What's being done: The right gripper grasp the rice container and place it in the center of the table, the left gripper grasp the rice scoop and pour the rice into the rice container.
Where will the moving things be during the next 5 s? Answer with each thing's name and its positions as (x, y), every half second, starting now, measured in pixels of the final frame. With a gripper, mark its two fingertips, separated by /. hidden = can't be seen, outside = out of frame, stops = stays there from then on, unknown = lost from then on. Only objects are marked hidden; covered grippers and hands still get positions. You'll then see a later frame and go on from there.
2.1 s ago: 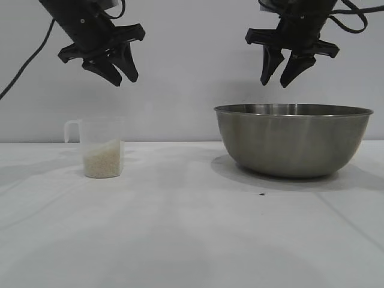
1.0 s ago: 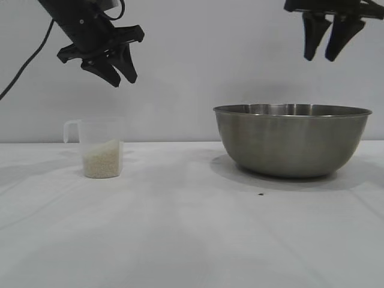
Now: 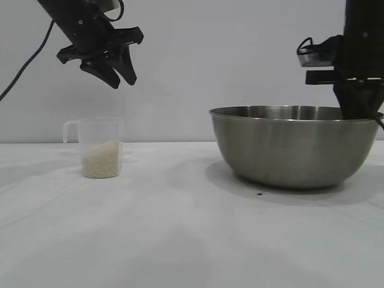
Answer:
stainless steel bowl: (296, 146) (227, 155) (229, 157) stops
left gripper: (116, 88)/(133, 83) (116, 88)/(133, 84) (116, 85)/(133, 82) (115, 83)/(132, 79) (114, 78)/(131, 75) (100, 71)/(116, 69) (69, 74)/(86, 74) (35, 82)/(58, 83) (35, 119)/(49, 122) (51, 156)/(53, 160) (64, 158)/(77, 160)
right gripper: (356, 132)/(364, 131) (295, 137)/(303, 137) (275, 132)/(309, 131) outside outside outside outside outside outside outside outside

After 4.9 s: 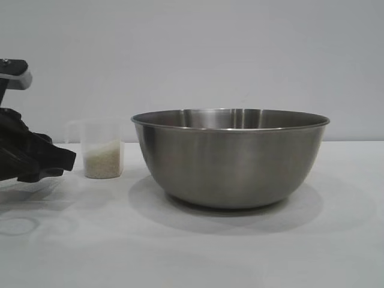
clear plastic measuring cup: (100, 148) (100, 148) (108, 147) (135, 121) (166, 90) (185, 81) (191, 72) (190, 55) (112, 76) (83, 141) (79, 157)
left gripper: (61, 160)/(73, 162) (81, 148)/(96, 150) (98, 137)/(111, 139) (138, 101)/(147, 99) (184, 61)/(187, 54) (213, 50)/(216, 41) (208, 41)/(212, 32) (186, 23)/(190, 15) (114, 57)/(124, 56) (75, 129)/(88, 131) (33, 161)/(55, 162)

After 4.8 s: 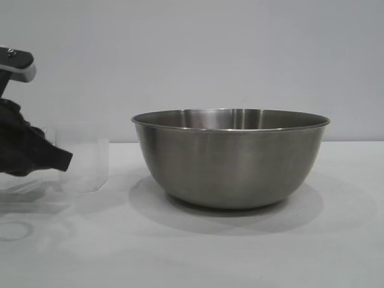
left gripper: (47, 157)/(70, 162) (12, 167)/(34, 161) outside outside outside outside outside outside outside outside outside

